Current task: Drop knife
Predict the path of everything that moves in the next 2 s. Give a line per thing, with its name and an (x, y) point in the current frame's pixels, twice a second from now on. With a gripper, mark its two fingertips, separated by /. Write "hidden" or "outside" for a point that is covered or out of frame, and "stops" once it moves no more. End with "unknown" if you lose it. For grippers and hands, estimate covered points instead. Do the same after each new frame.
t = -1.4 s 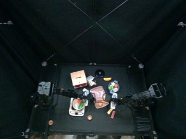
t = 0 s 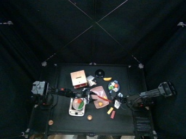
red toy knife: (106, 100) (110, 100) (113, 100) (115, 100) (115, 100)
robot's left gripper: (97, 94)/(97, 100) (94, 93)/(94, 99) (93, 93)/(93, 99) stops
robot's right gripper: (112, 102)/(112, 102) (115, 103)/(115, 103) (116, 102)/(117, 102) (118, 105)/(119, 104) (117, 106)/(120, 103)

